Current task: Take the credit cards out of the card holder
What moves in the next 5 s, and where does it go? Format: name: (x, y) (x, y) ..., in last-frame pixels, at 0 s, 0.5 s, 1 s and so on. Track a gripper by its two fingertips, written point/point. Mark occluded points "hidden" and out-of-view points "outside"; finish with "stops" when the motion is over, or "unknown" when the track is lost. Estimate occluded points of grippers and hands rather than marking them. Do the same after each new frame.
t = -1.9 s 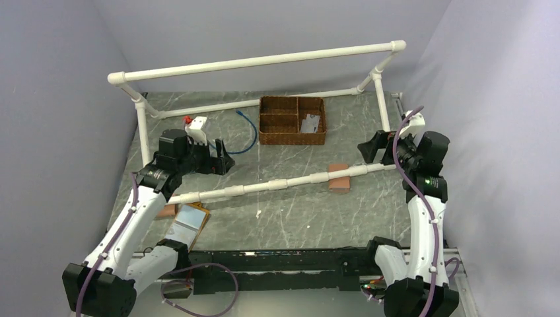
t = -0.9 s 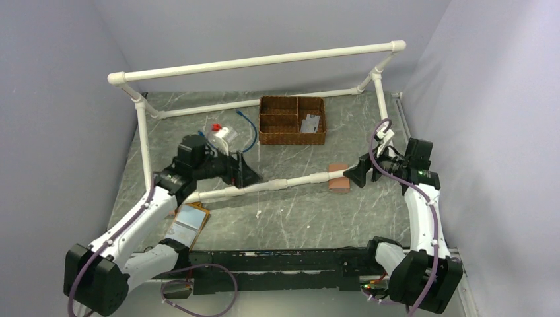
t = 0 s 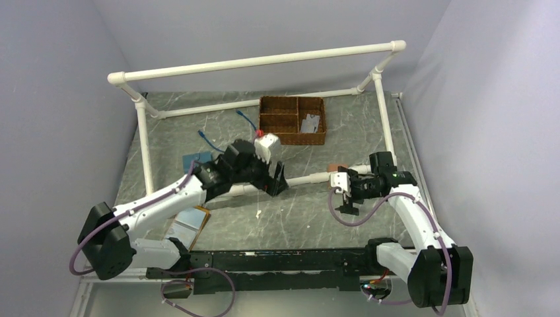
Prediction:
brown leather card holder: (339, 177) (339, 177) (339, 177) (338, 175) (337, 176) (330, 193) (321, 202) (321, 202) (319, 205) (309, 215) (308, 216)
robot's left gripper: (268, 174)/(287, 186) (251, 163)/(270, 177) (250, 161)/(269, 176) (250, 161)/(269, 175) (250, 161)/(269, 175) (250, 161)/(269, 176) (253, 166)/(270, 181) (264, 183)/(279, 192) (275, 206)/(291, 211) (275, 209)/(292, 214) (275, 216)/(293, 223)
robot's right gripper: (336, 208)/(334, 183) (336, 198)/(335, 184) (334, 195)/(333, 182) (339, 190)/(338, 184) (338, 188)/(338, 188) (320, 208)/(320, 208) (315, 216)/(311, 199) (326, 208)/(326, 195) (328, 210)/(328, 200) (318, 213)/(318, 211) (320, 217)/(318, 207)

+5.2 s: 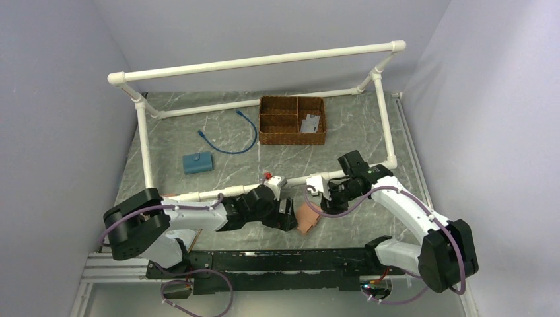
robot's left gripper: (279, 217)/(297, 224) (287, 218)/(308, 224) (304, 222)/(309, 223) (296, 222)/(296, 222) (285, 221)/(285, 221) (290, 218)/(290, 218) (276, 207)/(292, 223) (256, 204)/(275, 213) (253, 210)/(272, 217) (262, 224)/(278, 223) (274, 227)/(287, 219)
robot's right gripper: (323, 215)/(321, 204) (324, 216)/(322, 205) (324, 216)/(322, 204) (321, 221)/(318, 201) (312, 213)/(310, 192) (306, 215)/(304, 203) (308, 206)/(308, 202) (306, 206)/(304, 201) (312, 236)/(302, 216) (312, 225)/(308, 199) (304, 224)/(302, 208)

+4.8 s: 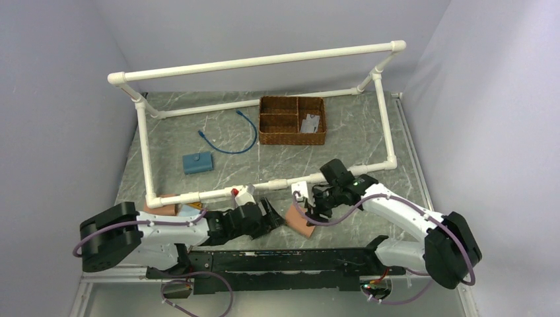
robot's left gripper: (270, 229)/(285, 221) (278, 224)/(289, 215) (285, 216)/(286, 215) (287, 213)/(287, 213) (284, 212)/(284, 212) (286, 212)/(286, 212) (287, 212)/(287, 212) (281, 214)/(281, 214) (261, 212)/(276, 214) (268, 220)/(282, 216) (276, 223)/(290, 217)
robot's right gripper: (307, 224)/(305, 208) (303, 218)/(302, 205) (301, 211)/(301, 211) (305, 205)/(305, 205) (305, 210)/(305, 202) (300, 212)/(300, 201) (301, 201)/(301, 201) (306, 201)/(306, 201) (309, 200)/(309, 200) (302, 200)/(302, 200) (305, 191)/(305, 191)

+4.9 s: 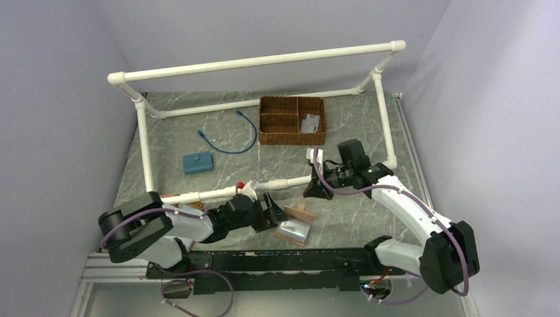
robot's left gripper: (277, 223)/(290, 217) (265, 219)/(281, 218) (274, 217)/(285, 218) (295, 213)/(300, 214) (305, 216)/(305, 216) (297, 215)/(298, 215) (282, 216)/(288, 214) (288, 228)/(296, 224) (290, 227)/(300, 219) (282, 221)/(292, 215) (282, 225)/(293, 219)
robot's right gripper: (304, 194)/(304, 194) (315, 193)/(315, 193) (323, 202)/(324, 198) (321, 198)/(323, 190) (314, 204)/(314, 204) (316, 217)/(316, 217) (309, 214)/(309, 214) (304, 214)/(304, 214) stops

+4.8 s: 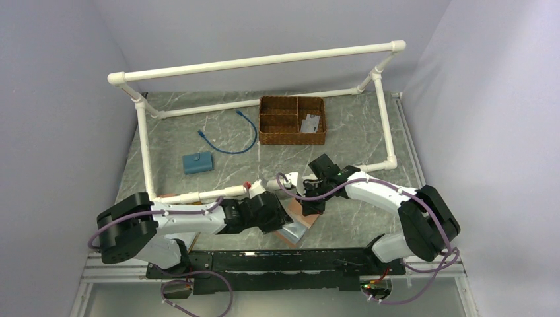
robot's left gripper: (281, 225)/(291, 220) (284, 227)/(294, 220) (286, 221)/(294, 215) (286, 209)/(295, 205) (291, 206)/(300, 201) (284, 203)/(293, 198) (274, 215)/(282, 210) (281, 216)/(285, 213) (282, 219)/(287, 216) (283, 223)/(289, 220) (284, 223)/(291, 220)
robot's right gripper: (303, 214)/(303, 214) (303, 214)/(303, 214) (304, 213)/(304, 212) (307, 219)/(306, 213) (300, 226)/(299, 225) (300, 222)/(300, 220) (301, 219)/(301, 218) stops

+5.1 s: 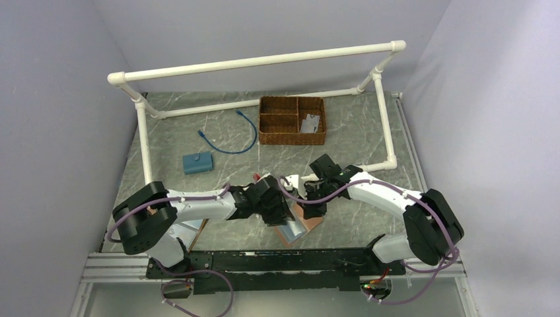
robot's left gripper: (286, 222)/(293, 219) (292, 216)/(298, 213) (301, 210)/(307, 206) (299, 208)/(305, 204) (287, 215)/(294, 210) (284, 221)/(293, 216) (283, 224)/(293, 219) (281, 225)/(291, 220) (283, 226)/(293, 221) (288, 222)/(297, 218) (289, 214)/(297, 209)

